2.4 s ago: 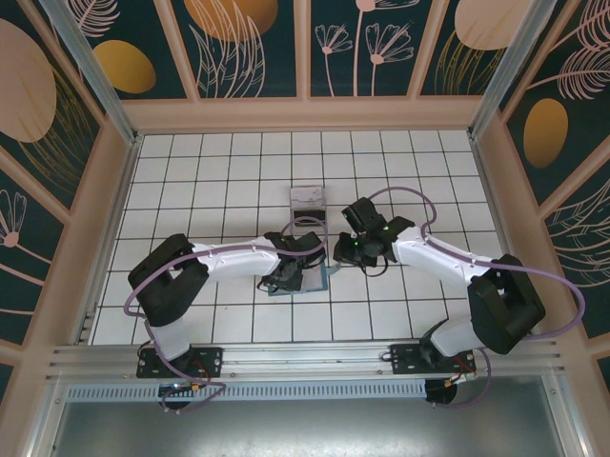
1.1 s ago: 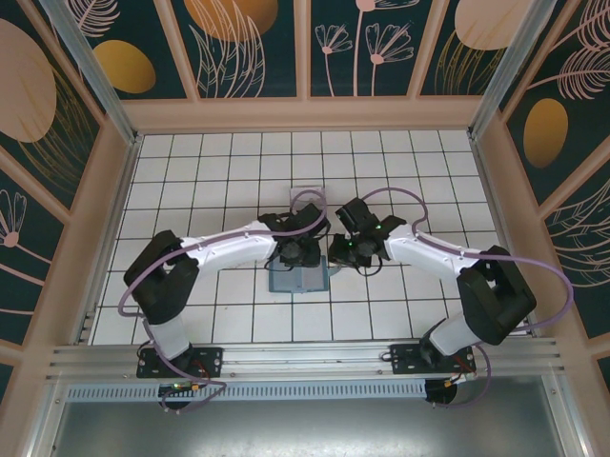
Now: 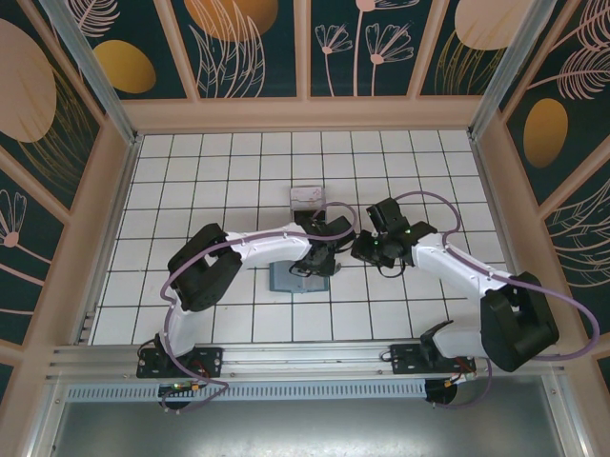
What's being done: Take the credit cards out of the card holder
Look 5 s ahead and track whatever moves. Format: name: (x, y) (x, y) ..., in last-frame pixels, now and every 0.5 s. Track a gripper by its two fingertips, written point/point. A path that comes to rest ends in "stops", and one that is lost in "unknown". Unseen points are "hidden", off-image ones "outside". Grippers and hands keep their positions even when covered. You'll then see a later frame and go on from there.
robot's left gripper: (310, 268)/(320, 270) (314, 266)/(316, 267) (310, 266)/(312, 266) (309, 266)/(312, 266) (300, 261)/(310, 261) (276, 242)/(288, 241) (272, 249)/(285, 249) (294, 258)/(300, 257) (302, 253)/(304, 253) (305, 256)/(307, 255) (317, 267)/(319, 267)
robot's right gripper: (356, 253)/(363, 256) (355, 253)/(362, 256) (337, 259)/(342, 260) (323, 264)/(327, 266) (315, 271)/(319, 272) (302, 270)/(306, 271) (288, 274)/(291, 275) (292, 274)/(295, 275) (298, 270)/(302, 271) (309, 269)/(313, 270) (329, 263)/(333, 265)

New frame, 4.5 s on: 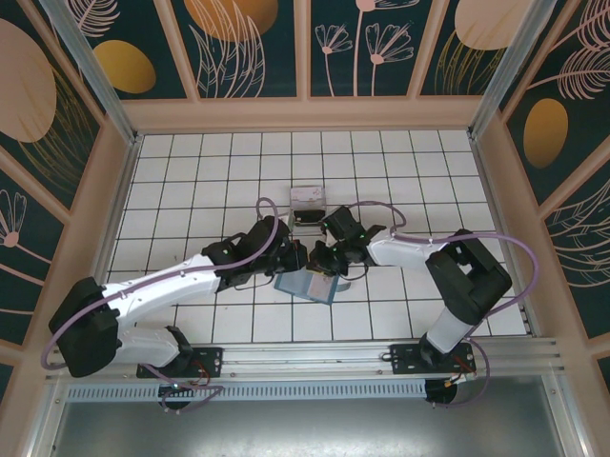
robot's left gripper: (305, 255)/(307, 255) (317, 267)/(318, 267) (314, 268)/(316, 268) (313, 272)/(316, 272) (306, 273)/(312, 272) (303, 276)/(309, 275) (303, 276)/(310, 275) (298, 273)/(303, 273) (301, 267)/(307, 266) (306, 262)/(313, 261) (309, 266)/(316, 265)
robot's right gripper: (308, 268)/(312, 270) (329, 263)/(332, 265) (327, 277)/(333, 279) (329, 284)/(335, 286) (328, 282)/(331, 283) (328, 282)/(330, 283) (327, 282)/(331, 283) (325, 281)/(330, 282) (326, 280)/(331, 281) (332, 274)/(336, 275) (332, 274)/(336, 275)

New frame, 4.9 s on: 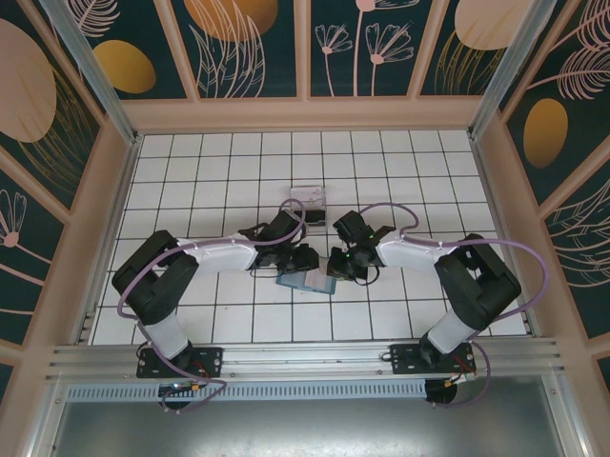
pale pink credit card: (317, 273) (317, 273) (318, 273) (318, 273) (315, 273) (310, 271) hidden hidden hidden (306, 192) (307, 194)
robot's left gripper: (310, 266)/(317, 264) (304, 268)/(311, 266) (307, 269)/(314, 267) (309, 269)/(313, 269) (307, 268)/(309, 267) (302, 264)/(304, 264) (298, 253)/(298, 253) (301, 218)/(301, 219) (302, 204)/(302, 205) (311, 181)/(311, 182) (308, 191)/(308, 192)
robot's right gripper: (332, 274)/(336, 275) (332, 274)/(336, 275) (332, 274)/(336, 275) (332, 274)/(336, 275) (332, 274)/(336, 275) (335, 271)/(339, 272) (337, 270)/(341, 271) (339, 262)/(343, 263) (349, 249)/(354, 251) (360, 251)/(365, 253) (367, 255)/(372, 256)

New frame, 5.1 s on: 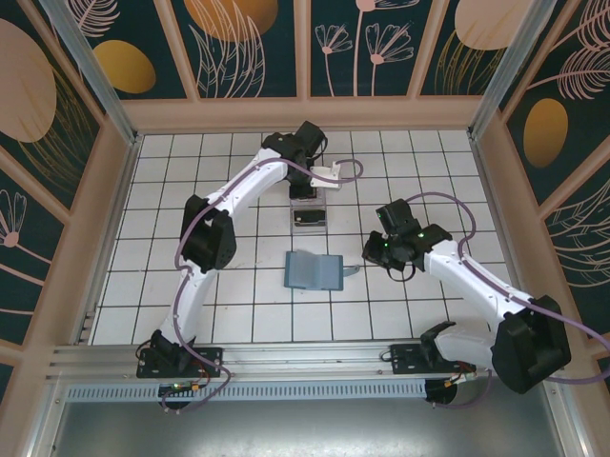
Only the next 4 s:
robot's left gripper: (309, 192)/(309, 193) (314, 191)/(314, 192) (315, 188)/(315, 189) (311, 185)/(312, 191) (299, 168)/(305, 184) (242, 185)/(268, 206) (165, 215)/(199, 212) (157, 216)/(191, 208) (160, 210)/(194, 204)
robot's right gripper: (368, 255)/(372, 256) (369, 255)/(373, 257) (369, 255)/(373, 257) (369, 254)/(373, 256) (376, 242)/(387, 247) (395, 220)/(427, 230) (412, 219)/(444, 227) (414, 206)/(446, 212) (412, 205)/(444, 210)

